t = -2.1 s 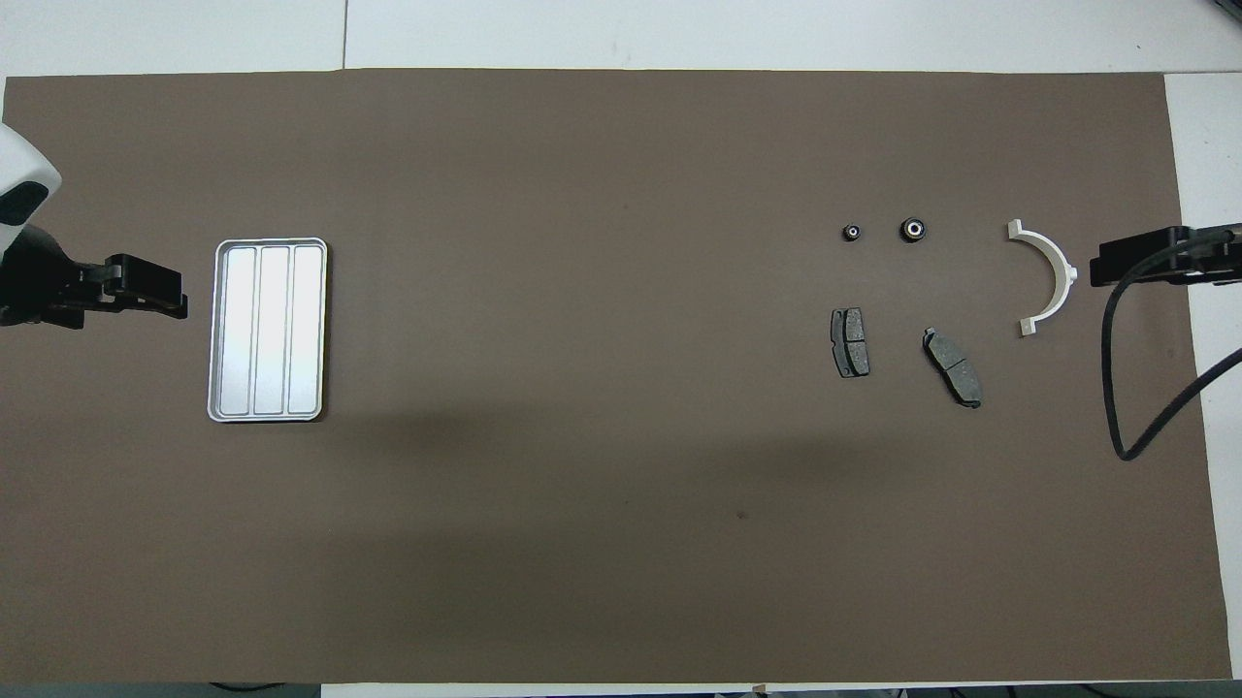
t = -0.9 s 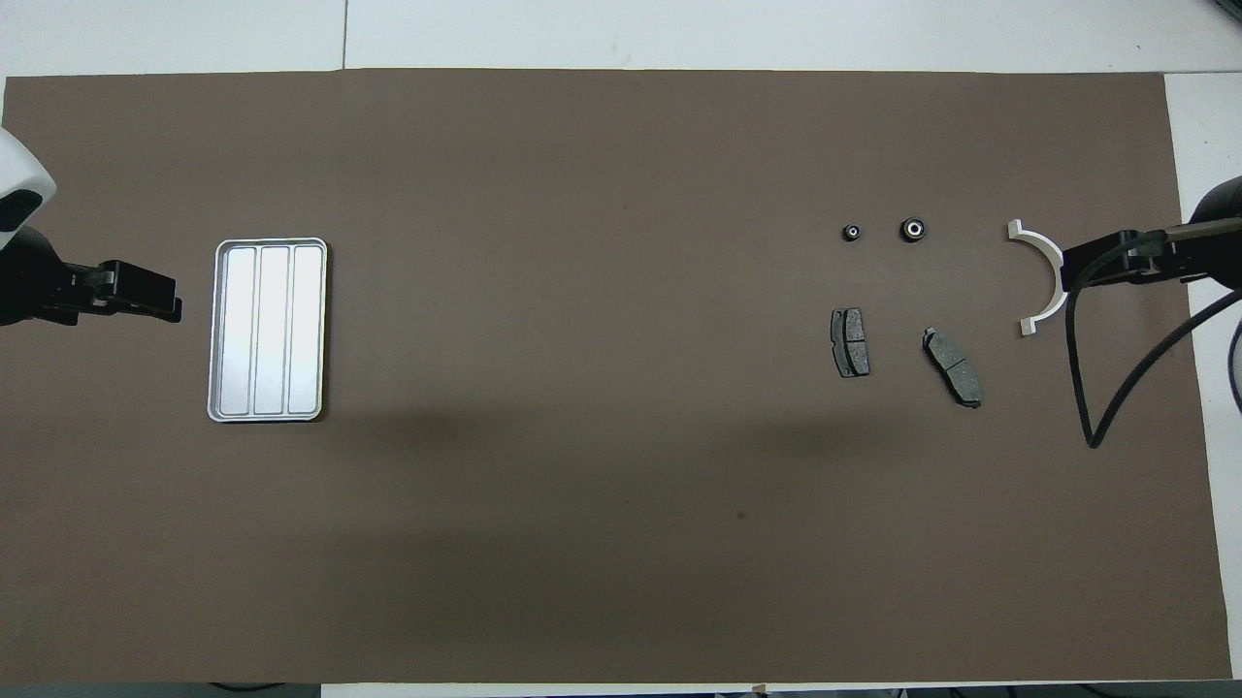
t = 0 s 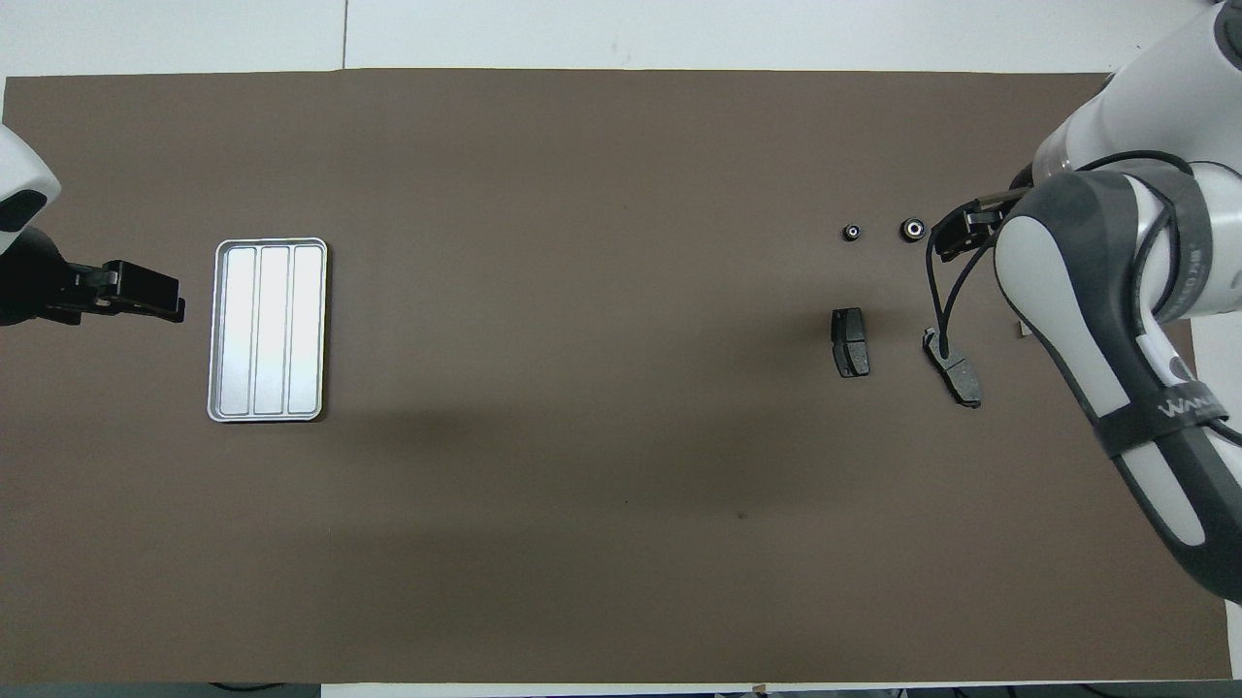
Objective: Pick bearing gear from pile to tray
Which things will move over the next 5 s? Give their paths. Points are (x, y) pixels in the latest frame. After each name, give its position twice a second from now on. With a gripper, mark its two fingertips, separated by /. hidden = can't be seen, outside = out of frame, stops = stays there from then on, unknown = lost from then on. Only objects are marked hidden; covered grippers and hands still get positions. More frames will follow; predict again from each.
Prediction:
robot's right gripper: (1031, 241)/(948, 253) (977, 225)/(905, 237) (957, 216)/(890, 226) (955, 212)/(889, 221) (947, 207)/(883, 216) (941, 212)/(882, 219) (936, 214)/(883, 220) (933, 220)/(887, 225) (928, 228)/(904, 230) (927, 229)/(902, 232) (864, 228)/(837, 227)

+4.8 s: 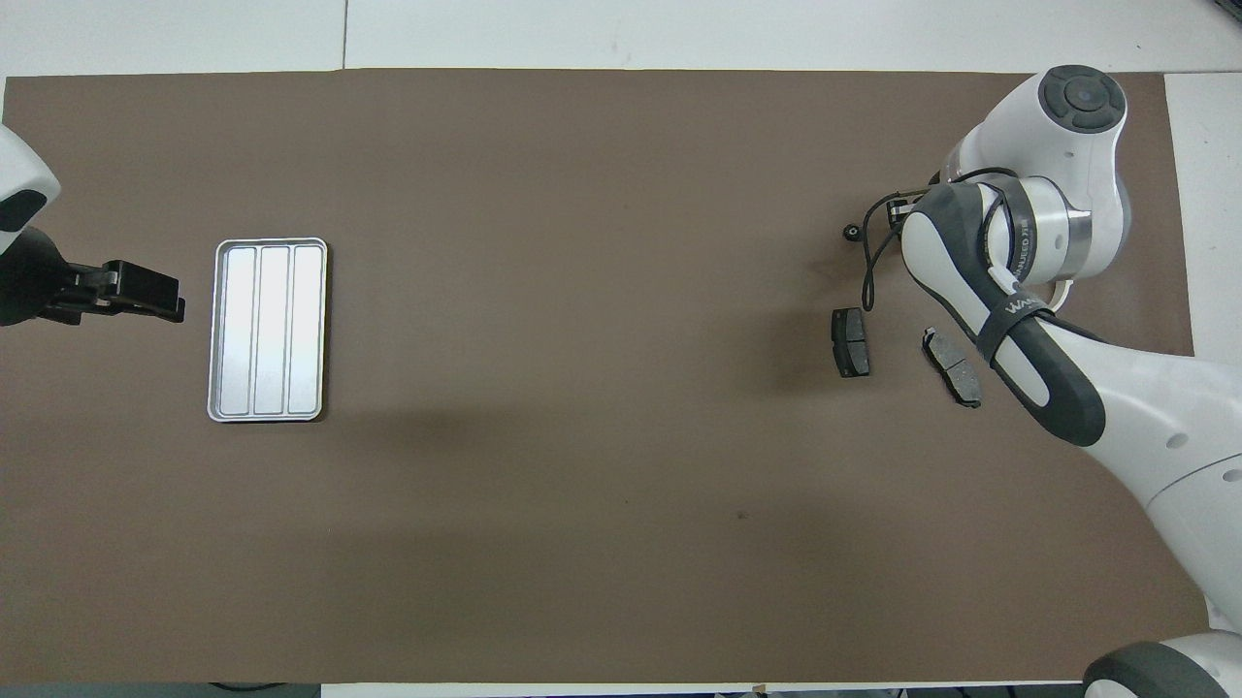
robot's left gripper: (165, 304)/(65, 307) (165, 304)/(65, 307) (165, 304)/(65, 307) (165, 304)/(65, 307) (165, 304)/(65, 307) (165, 304)/(65, 307) (165, 304)/(65, 307) (170, 306)/(69, 310) (273, 302)/(182, 336) (431, 298)/(355, 340) (556, 303)/(496, 345)
robot's right gripper: (898, 228)/(872, 230) (758, 257)/(732, 250) (632, 298)/(610, 285) (562, 345)/(543, 329) (561, 346)/(540, 328) (616, 323)/(562, 282) (766, 235)/(699, 208) (853, 233)/(787, 220) (871, 238)/(804, 238) (882, 217)/(813, 222) (901, 186)/(832, 194)

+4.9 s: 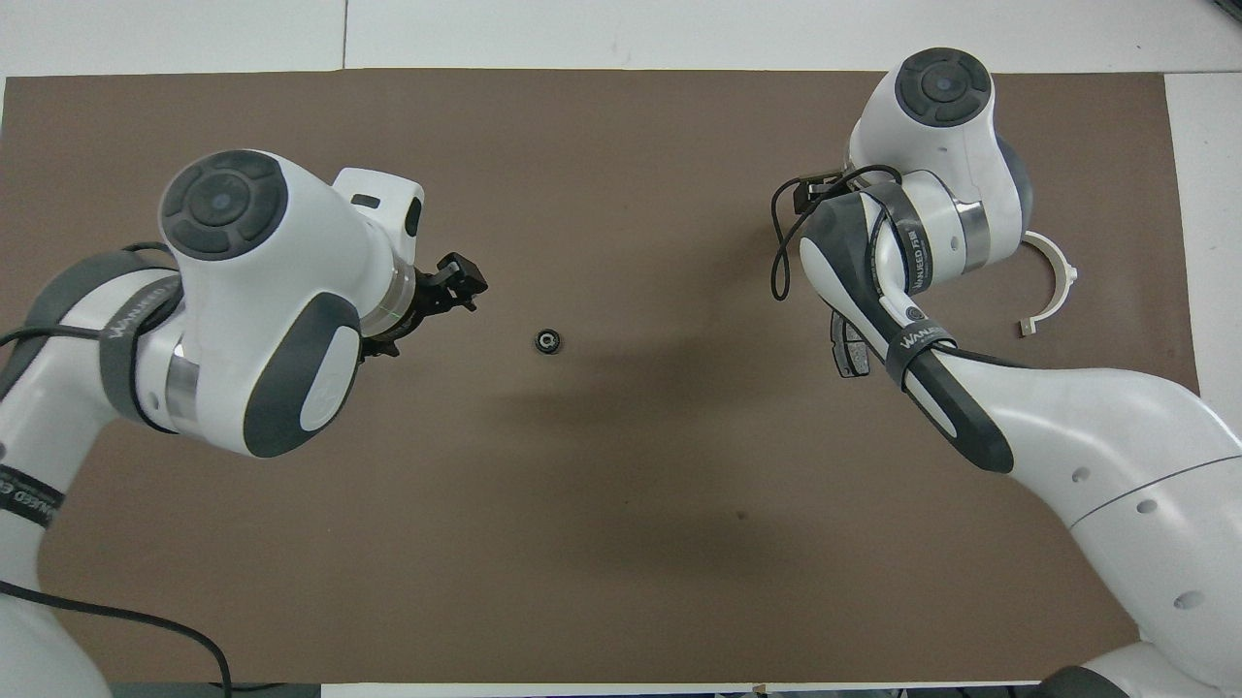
larger black bearing gear: (549, 341) (549, 341) (549, 341) (549, 341) hidden hidden (392, 332) (267, 340) (261, 355) (267, 366) (266, 368)
robot's left gripper: (533, 300)/(470, 343) (562, 295)/(506, 336) (564, 310)/(511, 349) (563, 314)/(518, 347) (560, 324)/(529, 346) (547, 335)/(526, 349) (440, 314)/(416, 329) (259, 333)/(232, 343) (259, 345)/(234, 354) (266, 355)/(242, 363) (269, 359)/(245, 367)
robot's right gripper: (901, 185)/(831, 193) (889, 195)/(821, 202) (879, 210)/(818, 216) (879, 223)/(819, 229) (874, 230)/(818, 234) (865, 231)/(822, 234) (867, 231)/(826, 234) (881, 231)/(840, 233) (864, 233)/(846, 234) (859, 241)/(842, 242) (734, 271)/(717, 266)

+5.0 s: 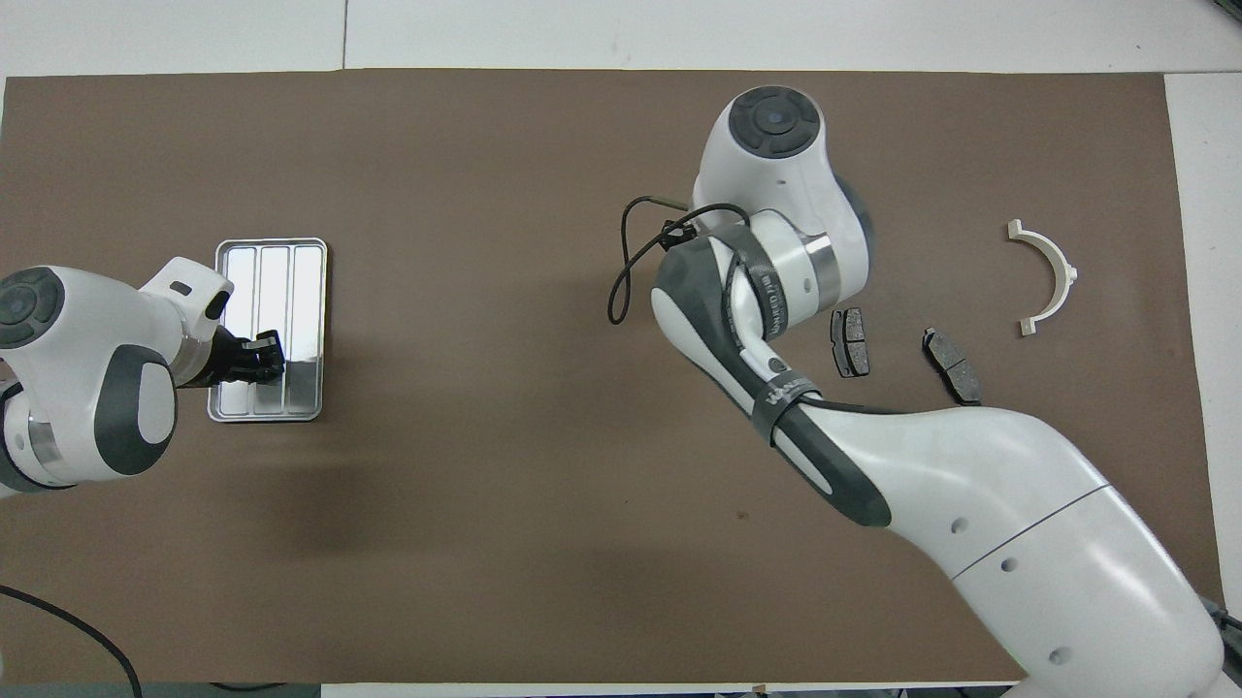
smaller black bearing gear: hidden hidden hidden hidden hidden (553, 330) hidden hidden hidden (518, 324) (355, 297)
robot's left gripper: (268, 359)/(244, 367) (276, 340)/(217, 360) (271, 305)/(204, 331) (291, 302)/(225, 331) (309, 297)/(243, 327) (451, 281)/(391, 323) (583, 304)/(528, 344) (574, 306)/(525, 343) (563, 311)/(528, 338) (527, 317)/(514, 328) (290, 285)/(272, 294)
robot's right gripper: (719, 276)/(703, 271) (610, 314)/(596, 305) (564, 331)/(551, 320) (559, 334)/(547, 324) (594, 310)/(547, 269) (814, 179)/(730, 166) (1044, 154)/(949, 174) (1152, 209)/(1041, 231) (1196, 254)/(1078, 274) (1201, 266)/(1085, 279) (1218, 274)/(1100, 285)

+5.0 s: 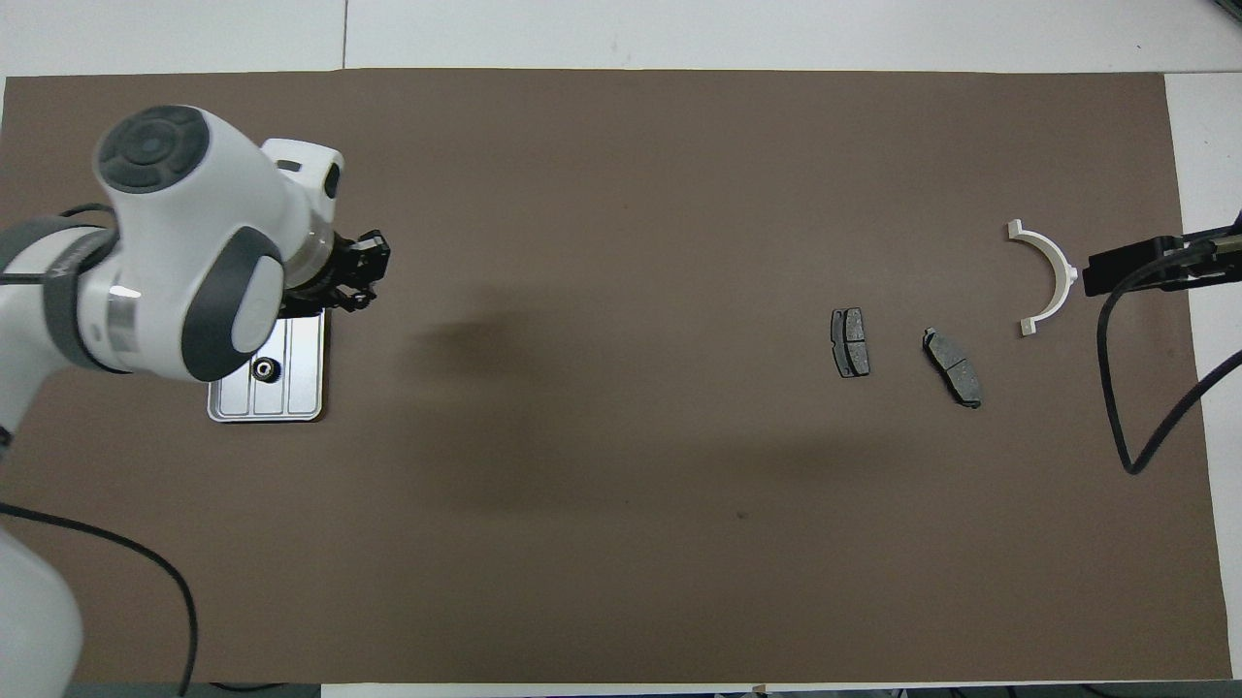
smaller black bearing gear: (361, 297) (260, 295) (274, 299) stops
robot's left gripper: (299, 285)/(282, 294) (253, 284)/(236, 291) (269, 288)/(253, 295) (272, 290)/(256, 296) (268, 294)/(252, 300) (267, 295)/(251, 301) (267, 277)/(208, 301) (173, 290)/(86, 325) (161, 307)/(69, 343) (167, 299)/(73, 331) (154, 294)/(57, 322)
robot's right gripper: (1217, 273)/(1099, 285) (1208, 283)/(1092, 295) (1197, 284)/(1083, 296) stops

